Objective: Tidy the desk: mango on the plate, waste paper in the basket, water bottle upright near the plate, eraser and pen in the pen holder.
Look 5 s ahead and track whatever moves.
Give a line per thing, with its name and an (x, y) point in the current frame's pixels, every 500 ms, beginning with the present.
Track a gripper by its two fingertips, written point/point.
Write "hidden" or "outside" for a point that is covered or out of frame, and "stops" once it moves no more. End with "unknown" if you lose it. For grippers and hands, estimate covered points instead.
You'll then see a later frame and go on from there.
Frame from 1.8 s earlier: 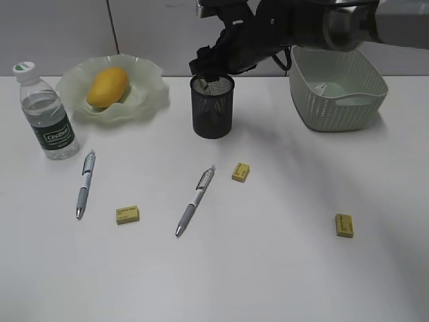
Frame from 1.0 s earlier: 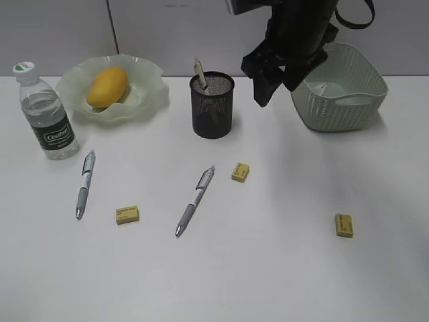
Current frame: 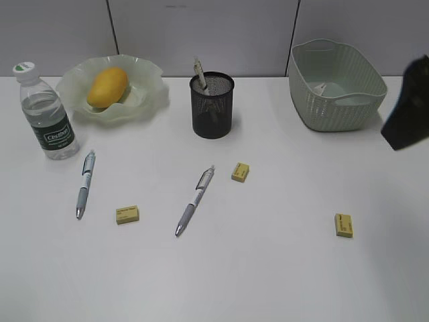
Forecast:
light blue pen: (85, 184) (85, 184) (85, 184) (85, 184) (85, 184) (85, 184) (85, 184) (85, 184) (80, 187) (83, 183) (120, 103)
robot's left gripper: outside outside outside outside (35, 136)/(62, 136) (64, 162)/(88, 163) (69, 168)/(102, 172) (74, 183)/(107, 188) (83, 185)/(90, 186) (85, 183)/(91, 184) (120, 102)/(126, 102)
robot's right gripper: (387, 125)/(424, 107) outside outside outside stops

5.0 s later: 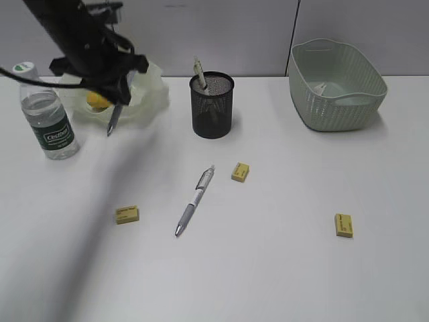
light blue pen: (120, 103) (192, 20) (211, 54) (213, 63) (216, 92) stops
robot's left gripper: (120, 102)/(126, 102) (194, 9)/(199, 9) (211, 50)/(216, 49) (210, 65)/(218, 64) (208, 51)/(224, 50) (183, 34)/(202, 36) (125, 72)/(155, 83) (73, 121)/(105, 135) (26, 165)/(60, 182) outside/(5, 217) outside

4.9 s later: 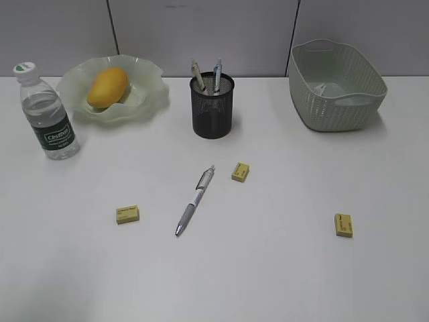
grey and white pen: (196, 201) (196, 201) (196, 201) (196, 201) (196, 201) (196, 201) (196, 201) (196, 201) (197, 198) (199, 192) (210, 151)
robot's right gripper: outside outside outside (392, 167)/(425, 152) (270, 120)/(301, 115) (202, 150)/(233, 150) (189, 186)/(218, 189) (180, 190)/(205, 193) (195, 197)/(207, 198) (196, 199)/(203, 199) (200, 154)/(208, 152)

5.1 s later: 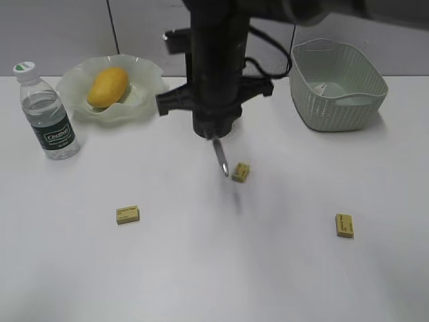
grey and white pen: (214, 136) (218, 31) (204, 28) (209, 53) (213, 72) (218, 91) (219, 95) stops
robot's right gripper: (207, 134)/(215, 132) (211, 25)/(219, 23) (198, 21)/(205, 19) (203, 53)/(209, 51) (201, 65)/(216, 60) (217, 67)/(240, 56) (249, 94)/(274, 80) (285, 121)/(315, 103) (377, 204)/(410, 174) outside outside

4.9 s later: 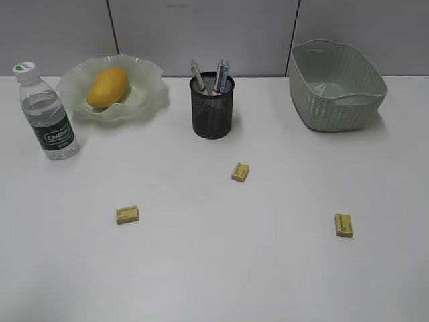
robot's left gripper: outside outside outside (35, 153)/(68, 173) (82, 172)/(106, 194) (104, 187)/(121, 211) (112, 202)/(127, 226) (119, 210)/(130, 228) (122, 214)/(128, 222) (170, 90)/(178, 97) (208, 35)/(218, 38)

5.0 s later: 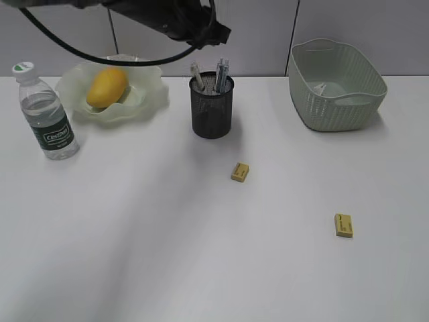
robot's left gripper: (208, 35)/(218, 38) (211, 73)/(220, 76) (208, 76)/(225, 80) (203, 33)/(223, 39) (154, 81)/(173, 88) (101, 141)/(123, 150) (15, 213)/(37, 229) outside outside stops
robot's right gripper: outside outside outside outside outside outside outside outside outside (405, 253)/outside (348, 239)/(380, 232)

